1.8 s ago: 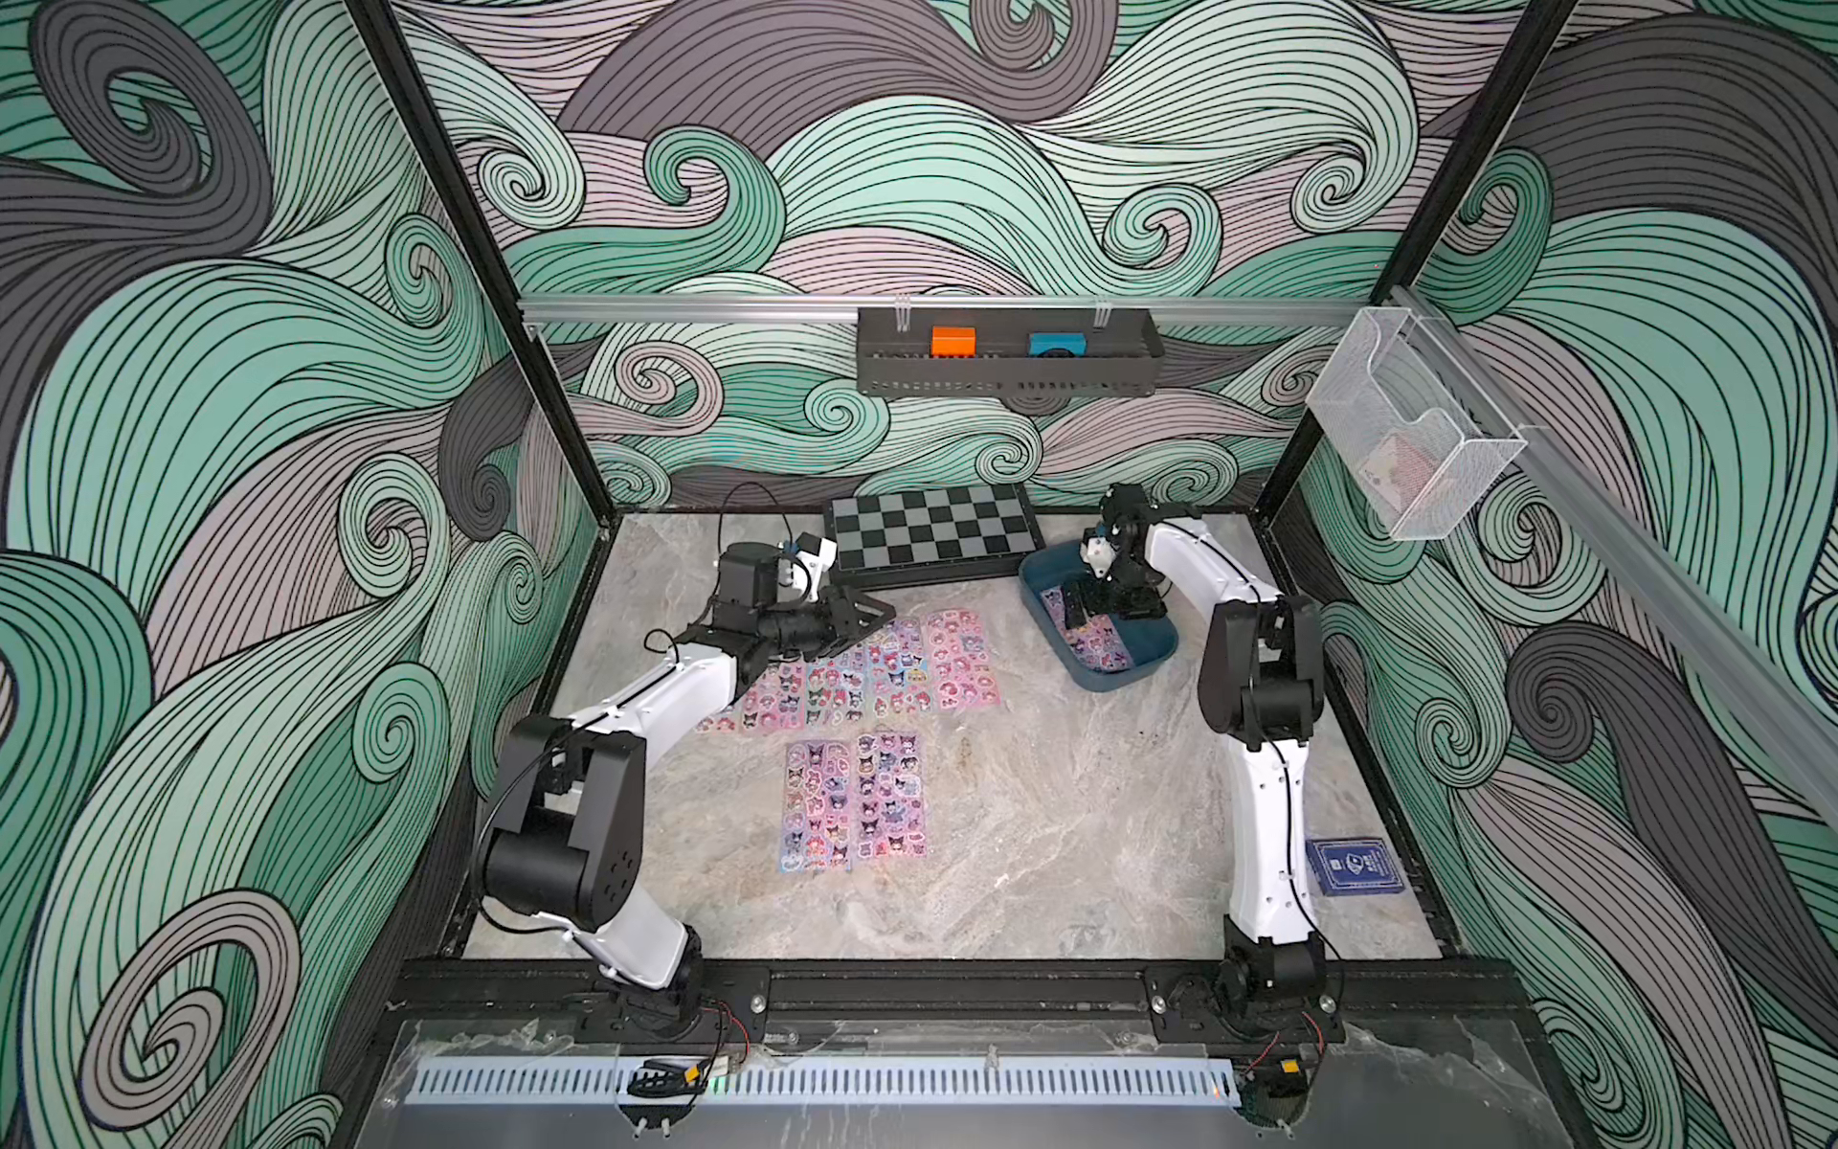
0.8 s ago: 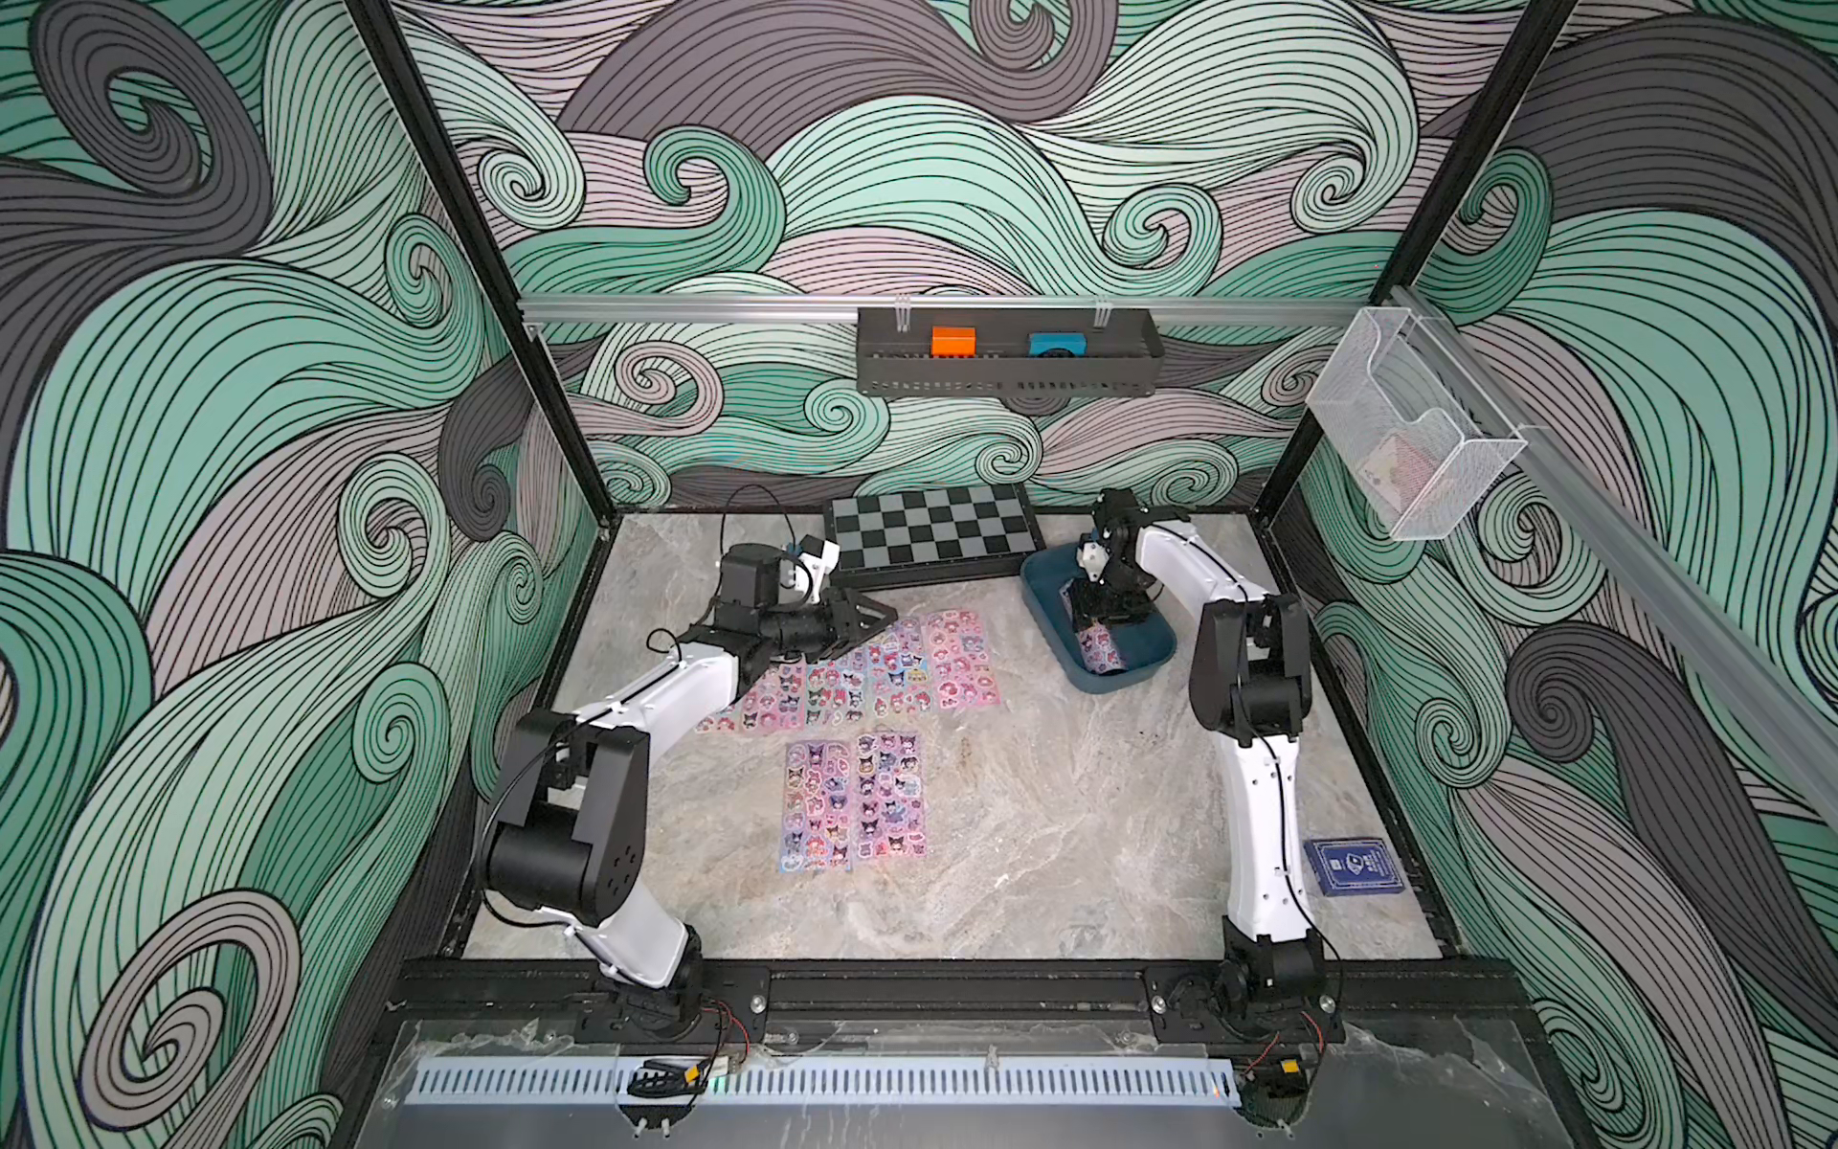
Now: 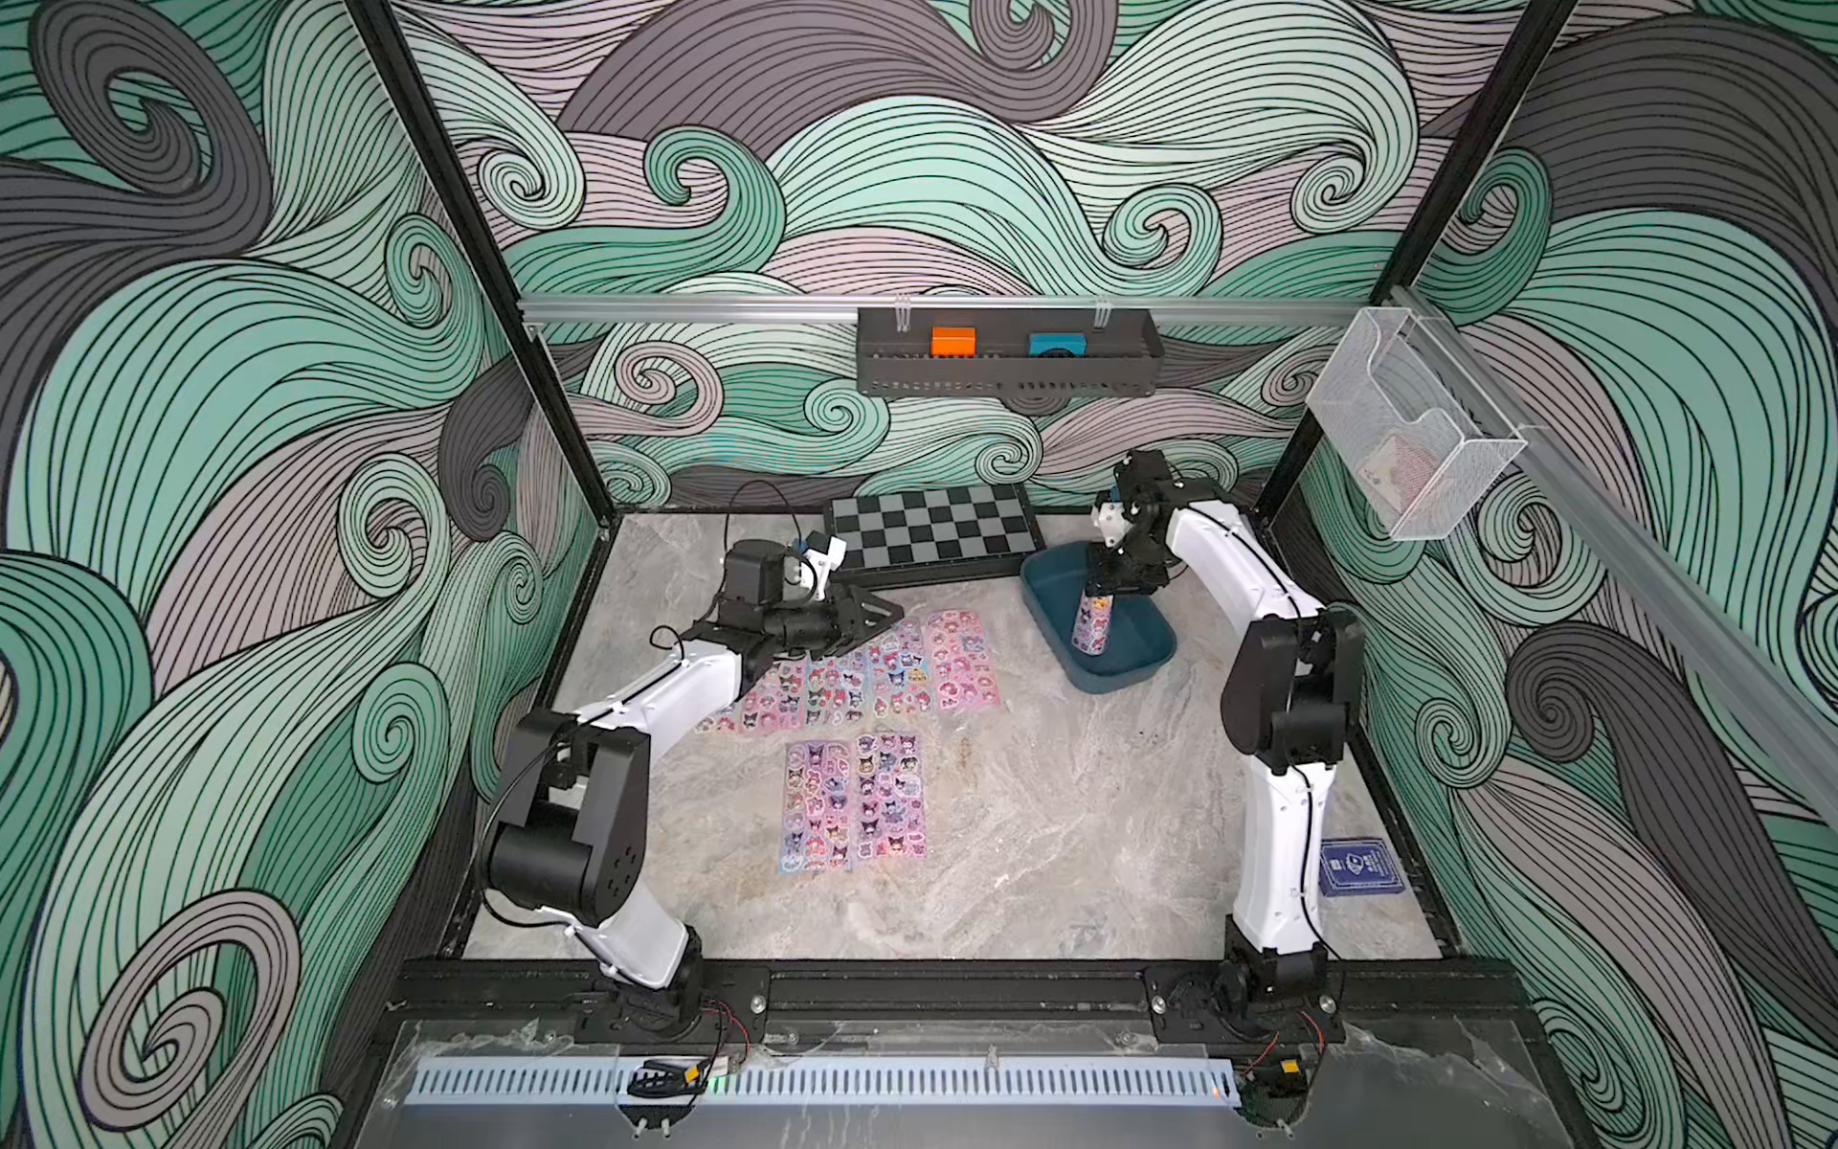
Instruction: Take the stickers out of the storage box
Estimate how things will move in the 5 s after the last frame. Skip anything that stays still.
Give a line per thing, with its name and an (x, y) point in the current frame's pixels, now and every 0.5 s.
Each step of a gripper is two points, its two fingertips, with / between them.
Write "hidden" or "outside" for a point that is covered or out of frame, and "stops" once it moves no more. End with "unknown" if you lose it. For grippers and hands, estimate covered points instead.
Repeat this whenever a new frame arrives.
pink sticker sheet: (1094, 615) (1094, 589) (1045, 566) (1000, 609) (991, 615) (986, 614) (977, 608) (961, 603) (931, 583) (918, 552) (919, 540)
left gripper: (905, 609)/(899, 618) (916, 603)/(910, 612) (936, 560)/(933, 572) (955, 603)/(949, 612) (968, 620)/(962, 632) (972, 619)/(967, 631) (976, 616)/(974, 627) (969, 616)/(967, 625) (939, 594)/(937, 603) (927, 564)/(924, 572) (910, 554)/(908, 563)
right gripper: (1091, 595)/(1103, 595) (1094, 566)/(1106, 569) (1045, 549)/(1051, 554) (999, 594)/(1003, 601) (988, 597)/(991, 606) (983, 597)/(987, 606) (975, 594)/(980, 603) (971, 584)/(975, 593) (977, 548)/(977, 564) (950, 530)/(952, 557) (919, 529)/(930, 543)

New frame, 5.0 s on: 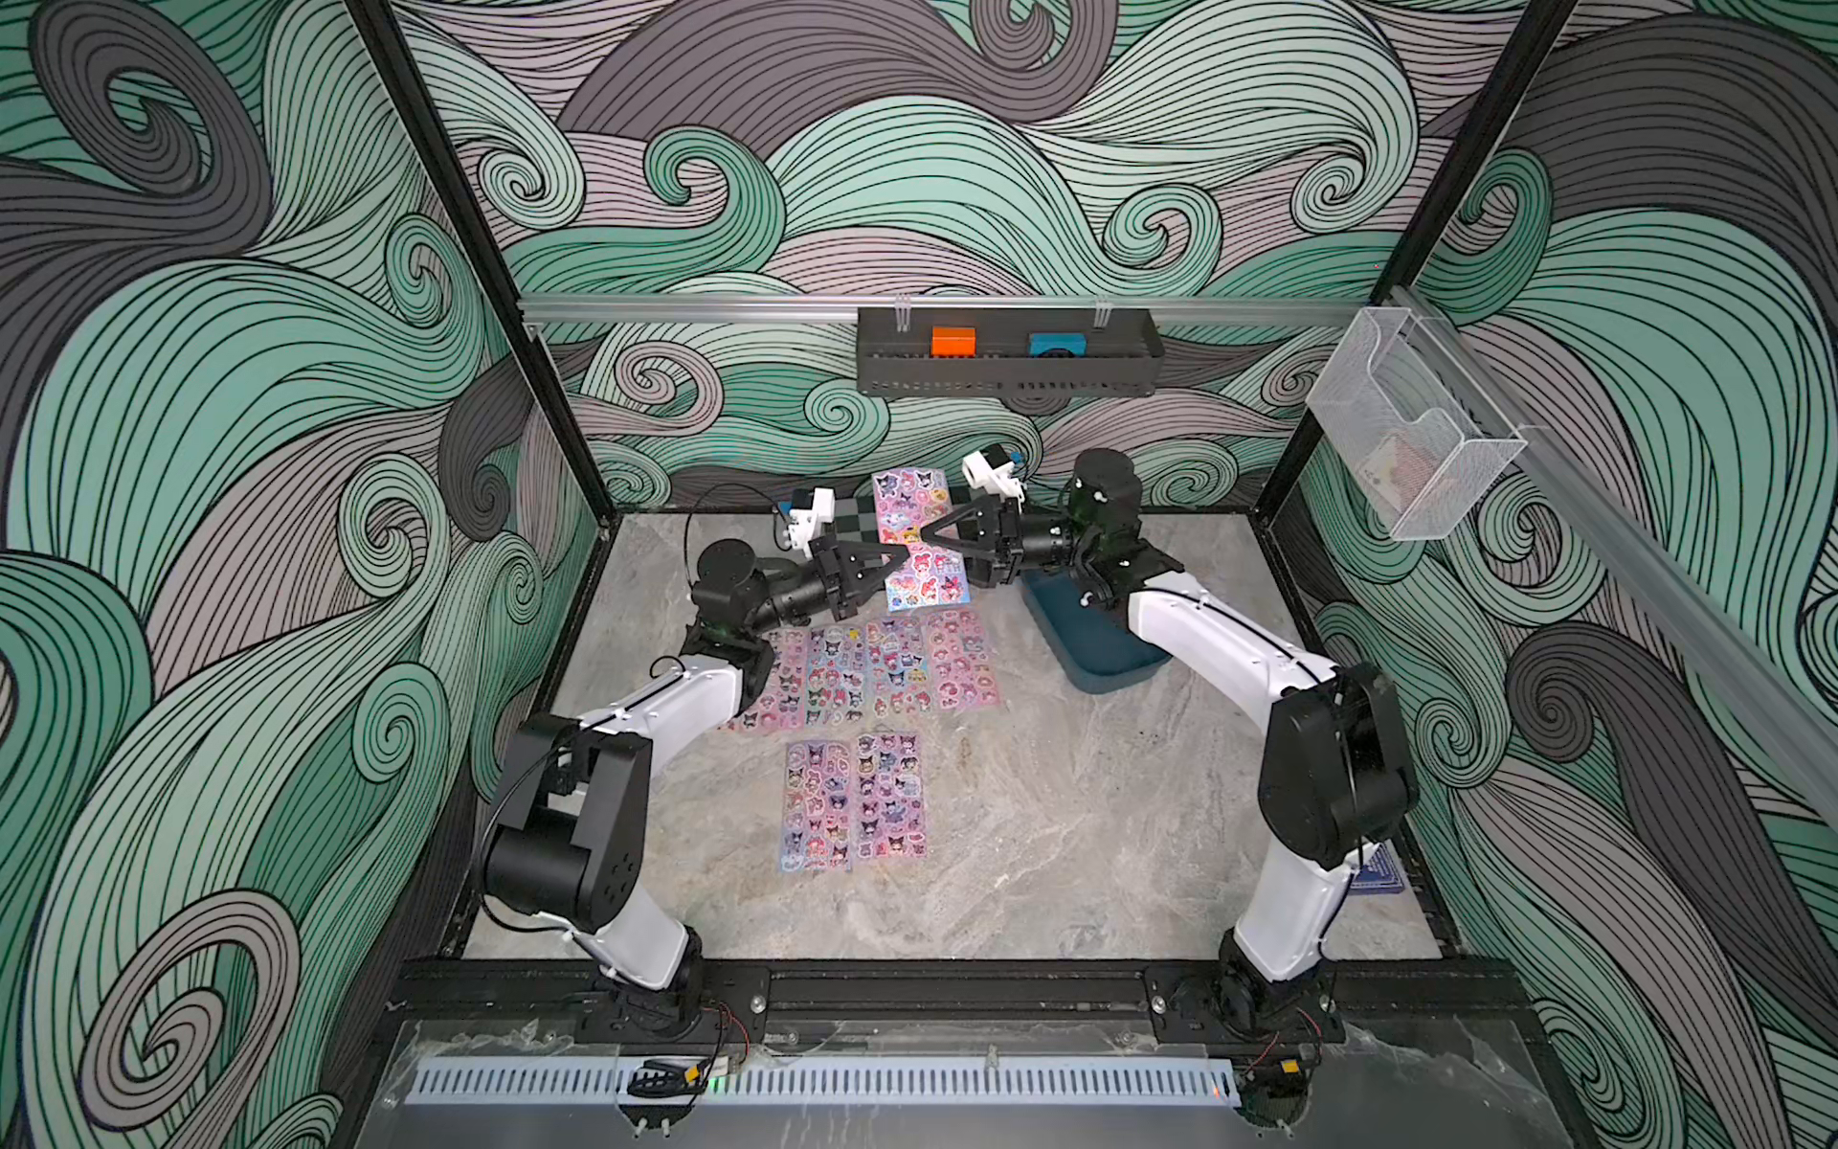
pink sticker sheet: (919, 540) (915, 542) (924, 549) (941, 683) (959, 770) stops
left gripper: (910, 554)/(908, 563) (904, 554)/(901, 563) (885, 582)/(880, 593) (849, 596)/(843, 608) (841, 597)/(836, 609) (843, 596)/(836, 611) (836, 596)/(824, 615) (805, 605)/(800, 632) (750, 623)/(767, 666) (747, 650)/(762, 697) (750, 653)/(764, 702)
right gripper: (919, 529)/(930, 543) (925, 547)/(930, 557) (930, 563)/(933, 572) (942, 692)/(947, 701) (970, 779)/(976, 788) (975, 789)/(988, 801) (979, 783)/(1004, 800) (1023, 739)/(1045, 766) (1117, 641)/(1117, 684) (1153, 681)/(1142, 721) (1143, 669)/(1135, 707)

